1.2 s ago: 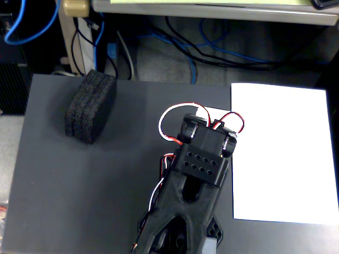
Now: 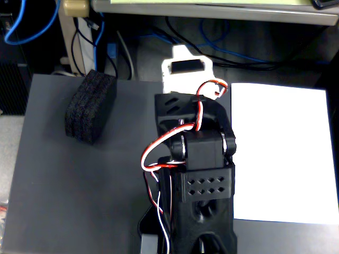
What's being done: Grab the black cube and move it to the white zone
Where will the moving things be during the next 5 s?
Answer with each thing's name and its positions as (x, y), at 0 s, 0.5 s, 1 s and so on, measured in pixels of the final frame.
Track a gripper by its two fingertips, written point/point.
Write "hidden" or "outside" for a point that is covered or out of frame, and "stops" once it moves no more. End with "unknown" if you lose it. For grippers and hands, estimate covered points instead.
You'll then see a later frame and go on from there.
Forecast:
black foam block: (91, 106) (91, 106) (91, 106) (91, 106) (91, 106) (96, 110) (166, 90) (281, 76) (295, 111) (284, 116) (301, 125)
white robot gripper: (180, 53)/(180, 46) (138, 65)/(157, 67) (95, 77)/(134, 88) (62, 88)/(116, 105) (65, 91)/(118, 107) (76, 100)/(120, 115) (154, 82)/(173, 103) (280, 62)/(270, 92) (301, 93)/(283, 120) (289, 98)/(271, 125) (311, 106)/(292, 140)

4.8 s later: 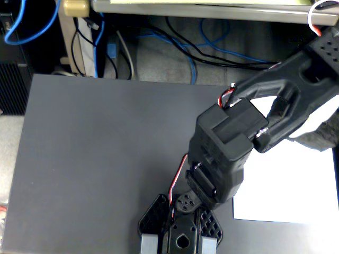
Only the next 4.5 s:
black foam block: (306, 121) (293, 131) (289, 134) stops
white robot gripper: (309, 106)/(290, 137) (314, 107)/(295, 145) outside outside outside (208, 25)/(208, 17) (208, 47)/(209, 39) (195, 94)/(196, 87) (191, 122)/(192, 116) (189, 139)/(190, 133)

